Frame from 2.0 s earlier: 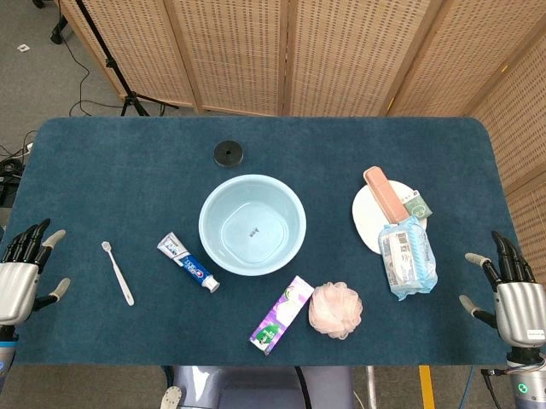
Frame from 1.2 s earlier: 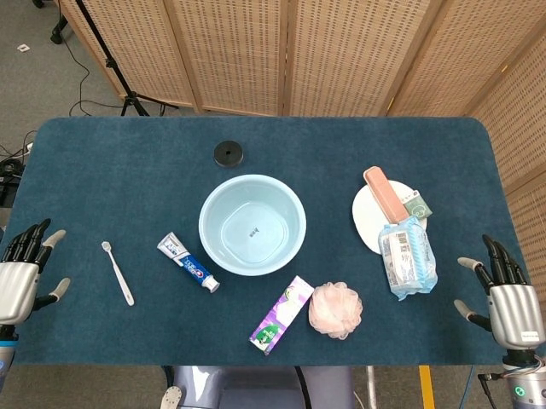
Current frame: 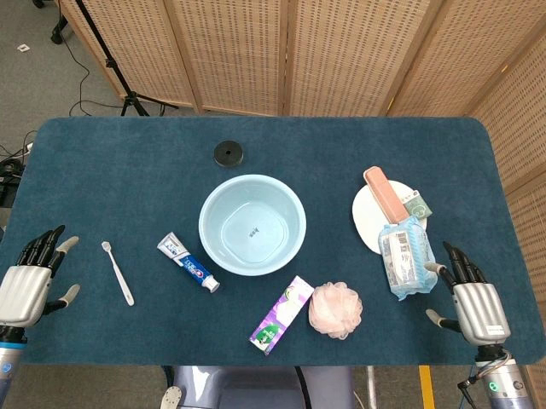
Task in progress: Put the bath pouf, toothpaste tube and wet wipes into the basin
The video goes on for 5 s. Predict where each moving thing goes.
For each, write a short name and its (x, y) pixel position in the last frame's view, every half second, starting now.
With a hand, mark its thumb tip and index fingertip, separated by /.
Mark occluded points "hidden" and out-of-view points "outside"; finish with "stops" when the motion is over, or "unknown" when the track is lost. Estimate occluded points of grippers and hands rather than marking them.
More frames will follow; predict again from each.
pink bath pouf: (335, 310) (335, 310) (335, 310) (335, 310) (333, 311) (336, 314) (344, 292) (331, 264) (285, 245) (260, 245) (238, 248)
left robot hand: (78, 286)/(77, 238) (80, 287)/(79, 239) (77, 286)/(75, 237) (73, 285)/(70, 236) (74, 286)/(71, 236) (74, 286)/(73, 237) (75, 286)/(73, 237) (73, 285)/(71, 236) (69, 283)/(64, 233) stops
right robot hand: (427, 311)/(425, 265) (386, 320)/(377, 258) (360, 330)/(346, 269) (340, 336)/(322, 275) (328, 334)/(319, 289) (334, 330)/(325, 297) (345, 309)/(335, 273) (333, 285)/(321, 248) (288, 269)/(273, 233) (263, 267)/(246, 231) (253, 268)/(229, 224)

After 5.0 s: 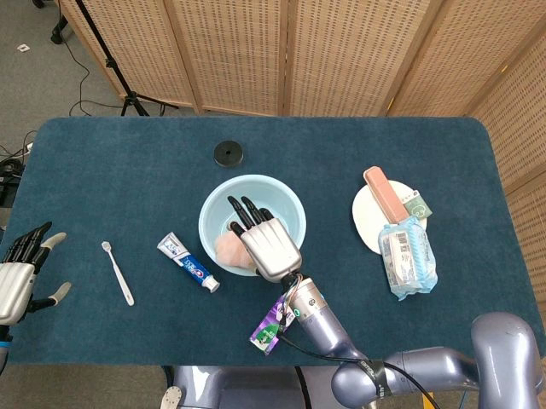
pink bath pouf: (238, 248) (255, 234) (258, 228) stops
left robot hand: (70, 284)/(66, 234) (70, 284)/(66, 234) (71, 284)/(67, 235) (78, 287)/(76, 238) (89, 289)/(92, 242) (105, 287)/(116, 244) (128, 274)/(143, 241) (150, 268)/(167, 236) (165, 271)/(183, 242) (174, 275)/(194, 247) (176, 274)/(193, 249)
right robot hand: (253, 268)/(229, 224) (272, 265)/(249, 221) (325, 273)/(305, 222) (401, 297)/(394, 237) (445, 310)/(449, 249) (453, 308)/(463, 248) (455, 308)/(467, 248) (460, 308)/(476, 246) (464, 308)/(483, 246) (467, 308)/(488, 245) (467, 308)/(489, 245)

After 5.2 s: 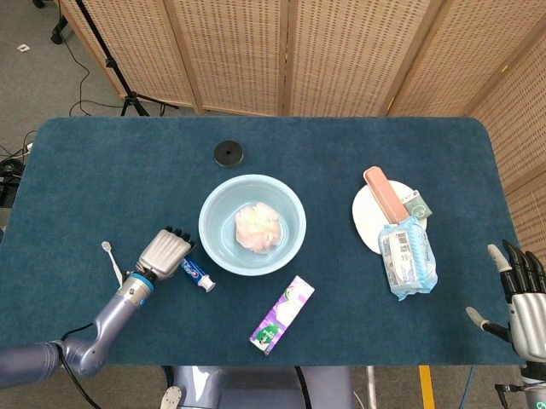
blue and white toothpaste tube: (187, 263) (187, 258) (176, 252) (187, 245) (217, 226) (239, 228) (242, 236) stops
left robot hand: (175, 272)/(191, 249) (174, 265)/(189, 241) (164, 257)/(179, 233) (175, 248)/(187, 224) (204, 231)/(215, 207) (224, 231)/(240, 200) (221, 236)/(244, 192) (187, 244)/(207, 193) (128, 265)/(143, 212) (86, 296)/(94, 240) (81, 295)/(86, 241)
right robot hand: (467, 308)/(489, 245) (468, 308)/(491, 245) (465, 308)/(486, 246) (463, 308)/(485, 247) (466, 309)/(489, 246) (469, 309)/(494, 246) (471, 308)/(497, 245) (468, 309)/(491, 245) (462, 310)/(481, 247) (453, 311)/(467, 248) (441, 312)/(450, 250)

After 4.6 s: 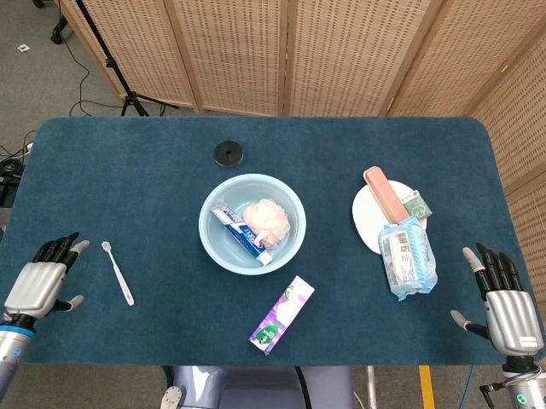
light blue wet wipes pack: (408, 258) (408, 258) (408, 258) (408, 258) (407, 258) (401, 260) (392, 261) (388, 263) (390, 266) (393, 265) (399, 259)
right robot hand: (452, 311)/(464, 249) (438, 313)/(447, 251) (432, 290)/(427, 225) (433, 275)/(419, 212) (438, 283)/(421, 222) (421, 293)/(400, 233) (404, 294)/(381, 237) (398, 291)/(380, 243) (400, 293)/(381, 245) (403, 292)/(383, 244) (410, 287)/(389, 238)

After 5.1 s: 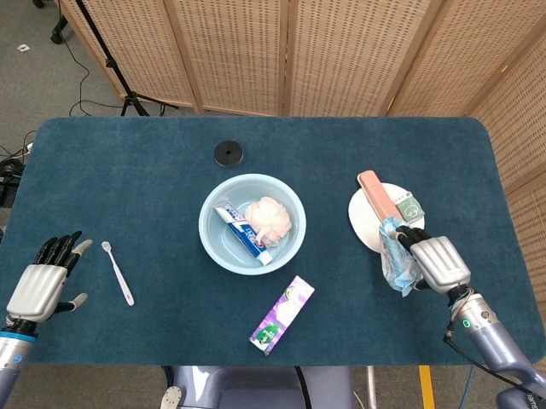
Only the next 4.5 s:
light blue wet wipes pack: (401, 256) (375, 242) (330, 232) (281, 226) (258, 220) (248, 226) (243, 230) stops
right robot hand: (412, 285)/(391, 235) (389, 276)/(364, 222) (346, 268)/(319, 213) (298, 259)/(269, 208) (276, 250)/(248, 203) (286, 248)/(254, 193) (312, 240)/(285, 181) (390, 263)/(375, 201) (450, 293)/(450, 230) (474, 307)/(483, 244)

